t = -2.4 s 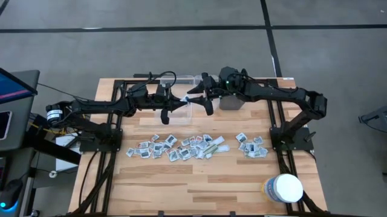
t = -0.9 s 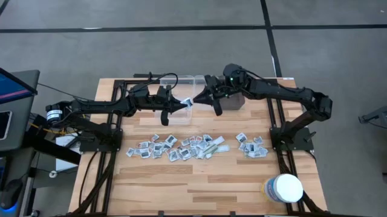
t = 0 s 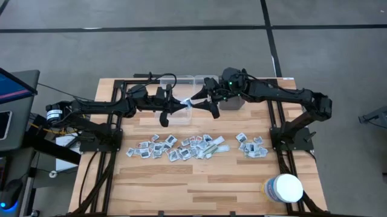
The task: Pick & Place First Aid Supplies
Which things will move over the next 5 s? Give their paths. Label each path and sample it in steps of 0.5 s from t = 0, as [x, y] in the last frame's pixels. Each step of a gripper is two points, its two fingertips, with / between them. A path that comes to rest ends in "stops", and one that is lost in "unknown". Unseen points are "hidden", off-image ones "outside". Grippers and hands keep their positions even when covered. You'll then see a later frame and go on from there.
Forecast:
square white wipe packet: [187, 103] [190, 105] [190, 105] [191, 105] [191, 105] [197, 95] [204, 90] [206, 90] [207, 90] [207, 90] hidden
robot's left gripper: [187, 105]/[187, 105] [192, 107]/[192, 107] [192, 107]/[192, 107] [191, 108]/[191, 108] [190, 108]/[190, 108] [186, 101]/[186, 101] [179, 92]/[179, 93] stops
robot's right gripper: [192, 106]/[191, 99] [191, 105]/[190, 100] [192, 106]/[191, 105] [192, 106]/[192, 106] [193, 106]/[193, 106] [195, 96]/[195, 96] [204, 88]/[204, 88] [205, 92]/[205, 92] [205, 94]/[205, 94] [206, 89]/[206, 89] [205, 93]/[205, 93]

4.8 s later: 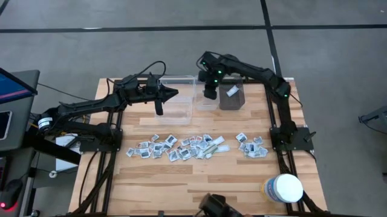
robot's left gripper: [178, 91]/[178, 92] [178, 91]/[178, 93] [178, 92]/[178, 93] [178, 92]/[178, 93] [167, 94]/[168, 95] [165, 110]/[165, 111] [162, 128]/[162, 128] [155, 135]/[155, 136] [153, 135]/[155, 138] [152, 136]/[154, 139] [154, 140]/[154, 140]
robot's right gripper: [205, 92]/[205, 92] [206, 99]/[206, 99] [206, 99]/[206, 97] [206, 96]/[206, 95] [213, 83]/[213, 82] [226, 99]/[226, 99] [224, 123]/[224, 123] [221, 129]/[221, 129] stops

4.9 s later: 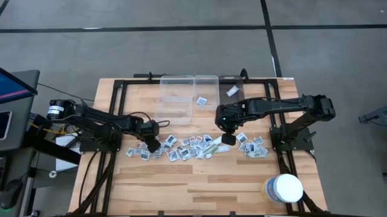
narrow white ointment packet: [155, 139] [157, 135] [164, 110] [171, 85] [174, 87] [177, 89] stops
robot's left gripper: [153, 140]/[154, 140] [157, 135]/[157, 135] [172, 112]/[172, 113] [171, 85]/[172, 86] [174, 78]/[175, 79] [165, 83]/[167, 85] [164, 112]/[164, 114] [153, 142]/[153, 144] [144, 147]/[145, 150] stops
robot's right gripper: [222, 130]/[222, 130] [222, 130]/[222, 130] [222, 127]/[222, 127] [223, 114]/[223, 114] [224, 110]/[224, 110] [224, 111]/[224, 111] [220, 115]/[220, 115] [218, 121]/[218, 121] stops

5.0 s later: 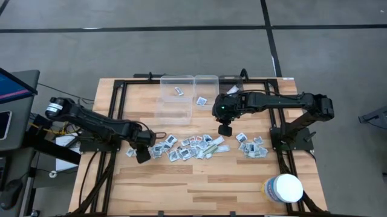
square white wipe packet: hidden hidden hidden hidden hidden [146, 159] [146, 159] [146, 159] [146, 160] [148, 157] [156, 142]
robot's left gripper: [143, 148]/[144, 152] [143, 148]/[144, 153] [142, 149]/[144, 153] [143, 152]/[143, 152] [143, 152]/[143, 152] [143, 156]/[143, 157] [144, 153]/[144, 157] [144, 153]/[144, 157] [144, 158]/[144, 158] [147, 157]/[147, 157] [157, 138]/[157, 138]

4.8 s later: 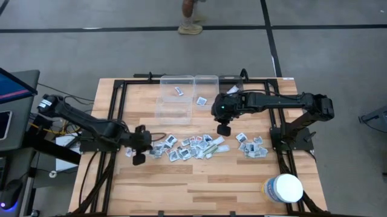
square white wipe packet: [151, 151] [164, 129] [167, 121] [171, 112] [173, 109] [175, 113] stops
robot's left gripper: [153, 148]/[153, 148] [164, 125]/[164, 125] [171, 101]/[171, 102] [172, 104]/[172, 104] [171, 105]/[171, 107] [171, 107]/[172, 109] [171, 104]/[171, 107] [165, 113]/[166, 115] [163, 125]/[163, 127] [162, 132]/[162, 134] [162, 134]/[162, 136]
robot's right gripper: [215, 120]/[215, 120] [206, 116]/[206, 116] [207, 112]/[207, 112] [209, 107]/[209, 107] [209, 107]/[209, 107] [209, 108]/[209, 108] [209, 110]/[209, 110] [225, 117]/[225, 117] [225, 133]/[225, 133] [222, 142]/[222, 142] [216, 146]/[214, 141]

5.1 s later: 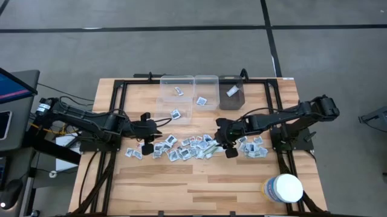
white wrapped bandage: [217, 142] [217, 142] [217, 141] [216, 138] [215, 137] [215, 137] [215, 137] [215, 137] [215, 138] [214, 119] hidden
robot's right gripper: [215, 146]/[214, 140] [219, 142]/[217, 137] [219, 144]/[218, 138] [220, 140]/[220, 140] [216, 125]/[216, 125] [217, 130]/[216, 127] [219, 138]/[217, 132] [220, 138]/[219, 135] [221, 136]/[221, 136] [215, 121]/[215, 121] [215, 98]/[215, 98]

